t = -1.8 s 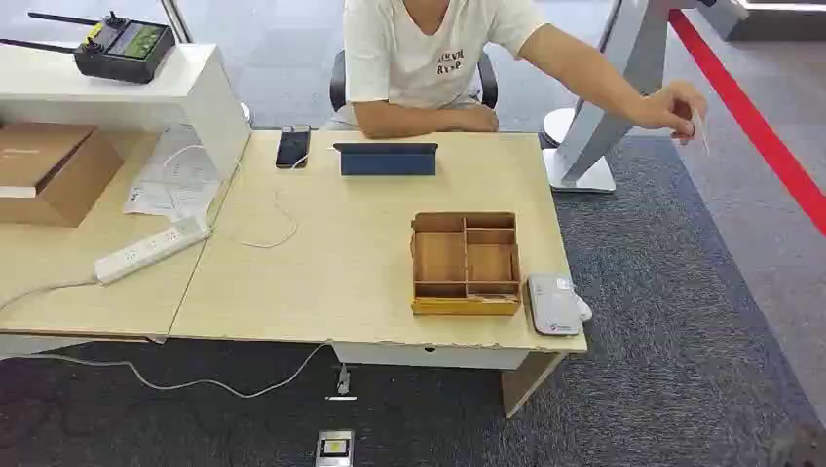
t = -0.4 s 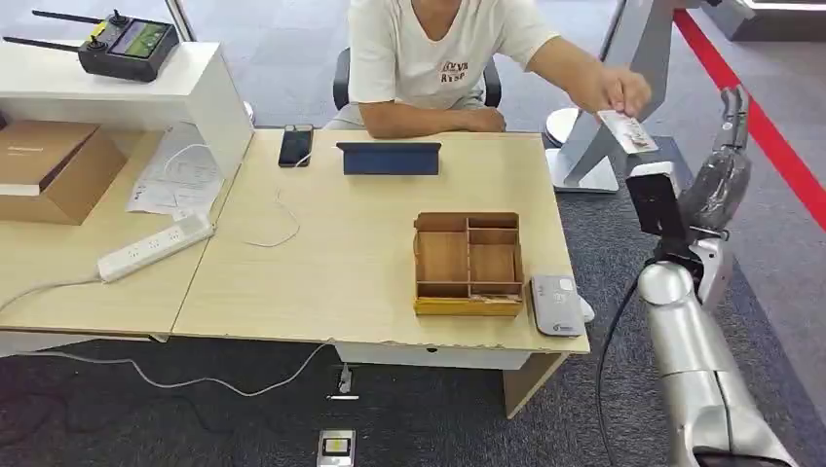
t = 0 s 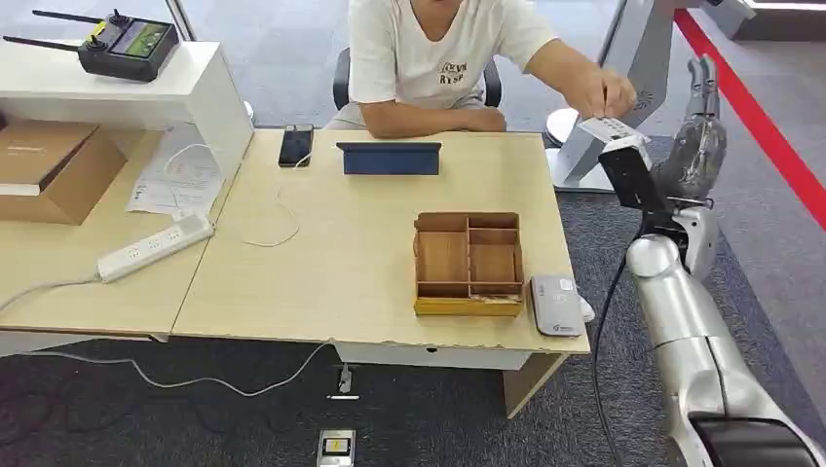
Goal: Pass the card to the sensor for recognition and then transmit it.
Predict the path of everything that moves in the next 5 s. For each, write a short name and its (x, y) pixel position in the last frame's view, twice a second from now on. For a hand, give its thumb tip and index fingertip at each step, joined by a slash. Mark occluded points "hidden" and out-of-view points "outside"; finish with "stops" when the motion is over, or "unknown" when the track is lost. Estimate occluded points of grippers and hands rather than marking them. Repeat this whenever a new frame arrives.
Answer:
white ID card: (613, 133) (630, 116) (641, 133) (634, 182) (626, 231) (598, 257) (570, 275) (569, 288) (576, 293) (582, 298) (591, 280)
robot hand: (641, 165)/(694, 61) (638, 139)/(635, 103) (635, 142)/(629, 125) (628, 191)/(623, 172) (621, 239)/(618, 219) (594, 264)/(590, 244) (568, 281)/(564, 263) (568, 292)/(565, 276) (574, 298)/(570, 283) (581, 303)/(577, 288) (589, 286)/(583, 268)
human hand on the right: (598, 116)/(614, 115) (610, 102)/(627, 99) (609, 128)/(623, 121) (556, 159)/(569, 157) (504, 191)/(514, 193) (494, 198)/(504, 201) stops

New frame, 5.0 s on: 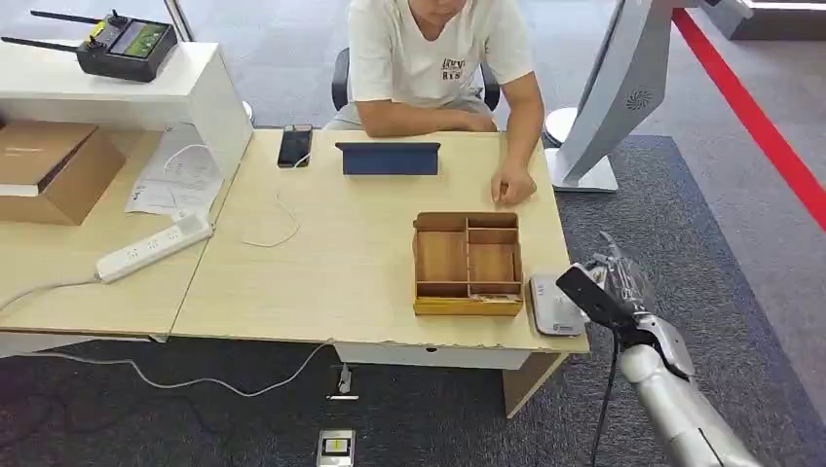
white ID card: (591, 280) (627, 164) (586, 166) (545, 168) (512, 171) stops
robot hand: (589, 286)/(583, 268) (622, 170)/(617, 151) (585, 164)/(593, 124) (548, 158)/(570, 97) (516, 165)/(547, 89) (503, 225)/(529, 158) (489, 284)/(510, 227) (490, 288)/(505, 229) (490, 293)/(500, 232) (490, 298)/(494, 239) (490, 303)/(488, 245)
human hand on the right: (494, 200)/(503, 204) (545, 154)/(550, 175) (532, 156)/(539, 171) (520, 158)/(529, 167) (510, 164)/(520, 168) (511, 186)/(521, 191) (512, 208)/(521, 214) stops

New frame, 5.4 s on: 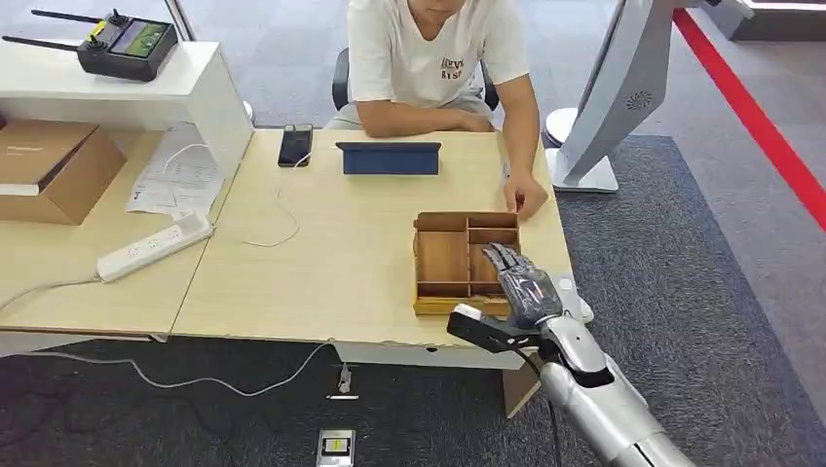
brown printed card: (493, 298) (493, 298) (493, 298) (495, 300) (494, 294) (488, 247) (481, 178) (477, 138) (473, 120) (468, 106) (463, 93)
robot hand: (490, 307)/(484, 250) (495, 308)/(489, 250) (500, 309)/(493, 249) (496, 308)/(489, 276) (491, 300)/(485, 288) (493, 254)/(484, 241) (494, 186)/(479, 173) (487, 147)/(475, 139) (480, 133)/(482, 106) (474, 125)/(493, 74) (467, 117)/(503, 41)
human hand on the right: (511, 209)/(520, 215) (511, 209)/(520, 215) (511, 209)/(520, 215) (511, 210)/(520, 216) (512, 210)/(520, 217) (509, 176)/(520, 182) (496, 122)/(506, 129) (473, 117)/(472, 126) (468, 105)/(465, 114) (467, 90)/(466, 99) (466, 76)/(467, 85)
human hand on the left: (484, 116)/(493, 129) (484, 116)/(493, 129) (484, 116)/(493, 129) (484, 116)/(493, 129) (484, 116)/(493, 129) (484, 116)/(494, 129) (484, 116)/(493, 129) (480, 116)/(490, 128) (477, 111)/(487, 123) (475, 105)/(484, 116) (474, 99)/(481, 110)

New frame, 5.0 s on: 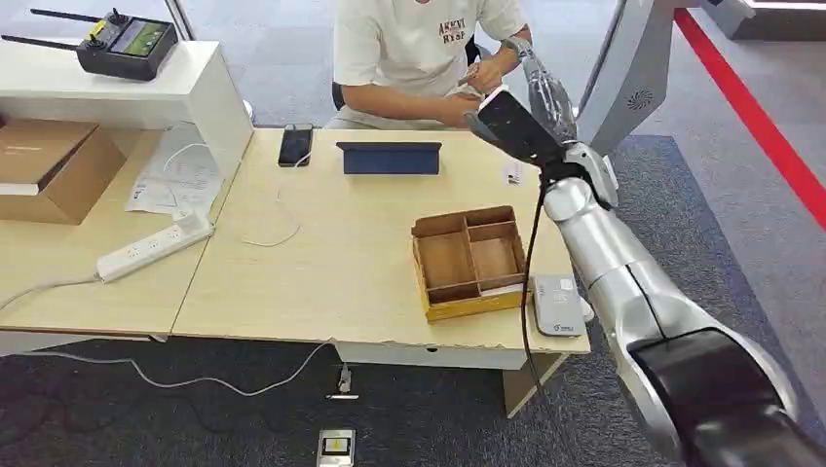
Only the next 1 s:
brown printed card: (463, 93) (424, 79) (395, 62)
robot hand: (467, 117)/(503, 41) (728, 103)/(772, 60) outside
human hand on the right: (466, 76)/(467, 85) (439, 73)/(436, 85) (483, 132)/(500, 146)
human hand on the left: (474, 99)/(481, 110) (417, 72)/(424, 83) (390, 50)/(395, 65)

